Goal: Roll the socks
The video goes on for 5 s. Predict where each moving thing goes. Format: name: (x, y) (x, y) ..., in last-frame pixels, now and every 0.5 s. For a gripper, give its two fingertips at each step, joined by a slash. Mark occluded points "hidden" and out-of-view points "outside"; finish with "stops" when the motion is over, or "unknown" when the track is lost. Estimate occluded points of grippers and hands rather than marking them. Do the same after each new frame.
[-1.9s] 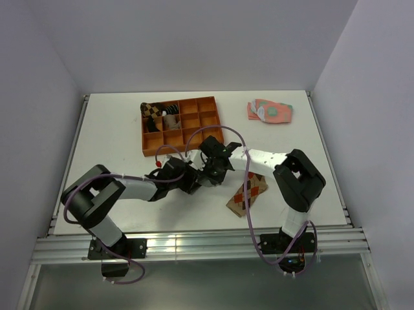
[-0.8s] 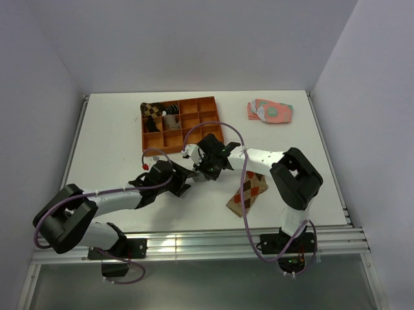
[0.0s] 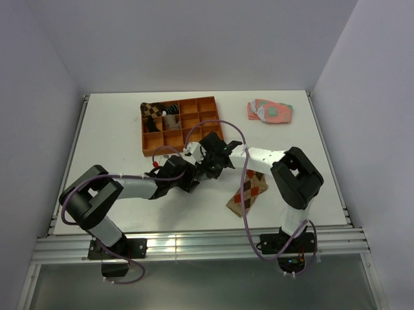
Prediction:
grey sock: (202, 175) (202, 174) (201, 159) hidden (219, 123) (218, 127) hidden hidden hidden hidden (210, 141)
robot's left gripper: (198, 181)/(203, 170) (199, 180)/(204, 168) (186, 179)/(191, 167) (169, 169)/(172, 157) (162, 168)/(167, 156) (162, 170)/(167, 158) (164, 172)/(169, 161) stops
robot's right gripper: (208, 176)/(208, 176) (209, 174)/(209, 174) (210, 169)/(210, 169) (218, 119)/(218, 119) (225, 126)/(225, 126) (222, 135)/(222, 135) (215, 138)/(215, 138) (212, 138)/(212, 138) (217, 138)/(217, 138) (216, 143)/(218, 137) (216, 146)/(218, 138)

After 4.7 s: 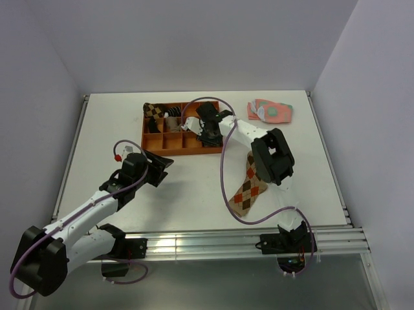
brown and orange argyle sock: (250, 185) (250, 185) (250, 185) (250, 185) (250, 185) (246, 184) (236, 181) (226, 179) stops
robot's left gripper: (166, 172)/(171, 160) (167, 173)/(172, 161) (167, 172)/(172, 161) (164, 167)/(169, 156) (163, 166)/(169, 155) (163, 168)/(169, 157) (158, 170)/(165, 158) (157, 168)/(166, 157) (152, 152)/(163, 141) (151, 155)/(163, 145) (154, 161)/(166, 151)
robot's right gripper: (216, 144)/(218, 137) (216, 145)/(219, 137) (219, 139)/(223, 129) (237, 192)/(239, 183) (237, 197)/(241, 188) (238, 201)/(241, 191) (217, 195)/(219, 185) (210, 183)/(214, 173) (203, 203)/(206, 193) (205, 206)/(208, 196) (207, 207)/(209, 200)

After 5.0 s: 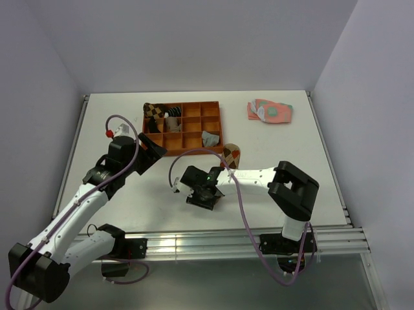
robot's left gripper: (154, 161)/(165, 150) (165, 166)/(174, 158) (179, 170)/(186, 166) (165, 146)/(172, 140) (161, 149)/(169, 143) (164, 151)/(172, 145) (168, 152)/(175, 147) (182, 161)/(183, 160) (205, 177)/(207, 177) (218, 186)/(222, 187) (220, 191)/(226, 193)
robot's right gripper: (207, 207)/(209, 200) (216, 202)/(216, 199) (222, 201)/(223, 198) (210, 207)/(212, 198) (209, 208)/(212, 198) (210, 210)/(212, 200) (212, 204)/(212, 202) (220, 204)/(220, 203) (226, 203)/(226, 202) stops

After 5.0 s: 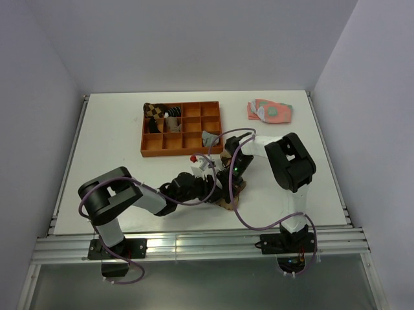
brown and orange argyle sock: (232, 180) (232, 180) (233, 179) (234, 177) (235, 176) (236, 175) (242, 173) (246, 171) (247, 168) stops
robot's left gripper: (220, 191)/(226, 193) (218, 194)/(223, 196) (220, 195)/(222, 195) (222, 191)/(222, 191) (222, 190)/(222, 190) (224, 190)/(224, 190) (233, 189)/(233, 189) (236, 187)/(236, 187) (237, 182)/(237, 182) stops
robot's right gripper: (227, 202)/(227, 201) (227, 201)/(227, 201) (227, 200)/(228, 200) (227, 190)/(230, 186) (235, 183)/(238, 176) (240, 192)/(242, 184) (245, 183)/(250, 174) (255, 177)/(260, 169) (250, 189)/(253, 178) (247, 195)/(249, 184) (248, 186)/(249, 184)

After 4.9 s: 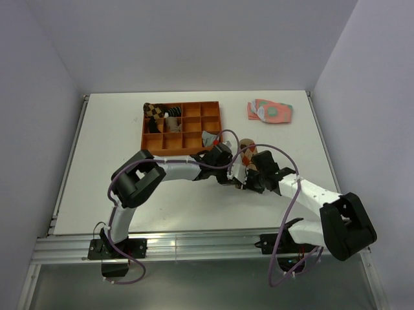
brown and orange argyle sock: (247, 165) (246, 168) (250, 170) (255, 173) stops
robot's left gripper: (239, 182)/(239, 182) (235, 182)/(236, 182) (234, 177)/(238, 177) (246, 180)/(251, 182) (246, 188)/(251, 191) (248, 188)/(253, 191) (252, 189)/(253, 189) (252, 188)/(252, 189) (252, 189)/(253, 189) (252, 189)/(252, 189) (257, 188)/(257, 188)
robot's right gripper: (248, 187)/(249, 184) (248, 190)/(248, 188) (254, 191)/(254, 190) (255, 194)/(256, 194) (256, 194)/(256, 194) (257, 194)/(257, 194) (256, 191)/(258, 189) (258, 174)/(262, 171) (260, 168)/(266, 165) (257, 170)/(259, 168) (252, 170)/(254, 169)

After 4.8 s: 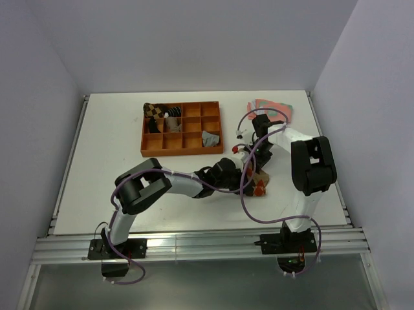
robot's left gripper: (252, 189)/(253, 189) (257, 191)/(257, 191) (258, 190)/(258, 190) (256, 191)/(256, 191) (255, 190)/(256, 190) (253, 190)/(253, 190) (252, 191)/(252, 191) (252, 191)/(252, 191) (249, 190)/(251, 189) (239, 185)/(242, 183) (240, 182)/(246, 182)
robot's right gripper: (256, 170)/(257, 169) (251, 170)/(253, 169) (250, 170)/(257, 165) (256, 164)/(265, 159) (262, 164)/(269, 158) (264, 190)/(267, 180) (262, 197)/(263, 185) (258, 199)/(258, 188) (258, 194)/(258, 189) (260, 192)/(260, 188) (264, 190)/(265, 189)

